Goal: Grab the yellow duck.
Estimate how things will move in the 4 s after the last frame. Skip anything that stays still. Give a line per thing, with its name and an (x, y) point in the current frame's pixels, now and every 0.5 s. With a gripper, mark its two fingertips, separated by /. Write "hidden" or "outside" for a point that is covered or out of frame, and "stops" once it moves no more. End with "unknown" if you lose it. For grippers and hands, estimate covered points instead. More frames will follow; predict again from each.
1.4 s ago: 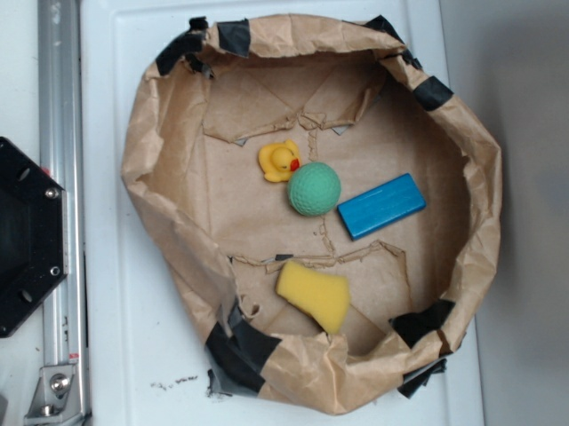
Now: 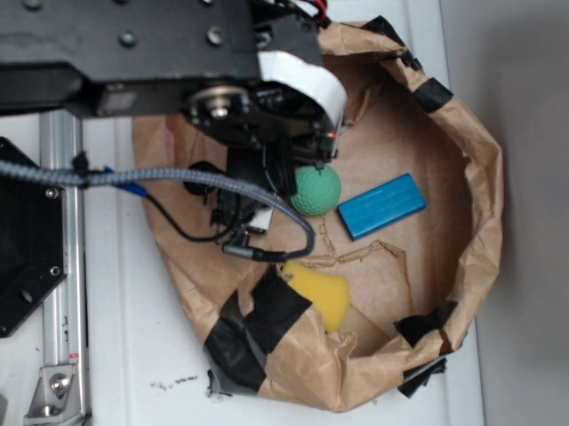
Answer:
green dimpled ball: (314, 189) (314, 189) (311, 189) (304, 191) (302, 193) (302, 194) (301, 201) stops
black robot gripper: (222, 147)/(300, 163) (240, 147)/(316, 164) (250, 143)/(325, 164) (234, 126)/(310, 150) (229, 108)/(304, 131) (244, 127)/(316, 143) (254, 147)/(306, 163) (259, 157)/(299, 171) (262, 159)/(294, 171)

